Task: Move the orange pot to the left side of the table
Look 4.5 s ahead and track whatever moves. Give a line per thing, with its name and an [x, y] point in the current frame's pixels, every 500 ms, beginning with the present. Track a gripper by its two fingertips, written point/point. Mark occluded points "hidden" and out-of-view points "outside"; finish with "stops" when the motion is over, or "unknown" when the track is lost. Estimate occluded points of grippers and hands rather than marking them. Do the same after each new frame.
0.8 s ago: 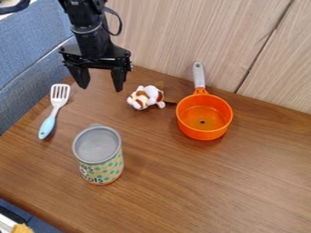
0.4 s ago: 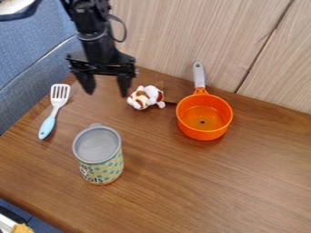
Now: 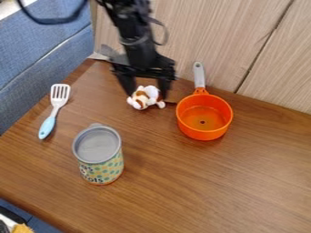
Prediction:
orange pot with gray handle: [204, 113] [204, 113] [206, 113] [211, 113] [209, 108] [176, 82] [134, 69] [109, 72] [112, 78] [114, 80]
black robot gripper: [130, 95]/[163, 99] [153, 106]/[186, 111] [172, 114]/[196, 119] [180, 117]/[189, 118] [178, 111]/[186, 112] [147, 87]/[154, 88] [106, 76]/[113, 76] [83, 81]/[91, 79] [87, 87]/[95, 85] [85, 92]/[103, 89]

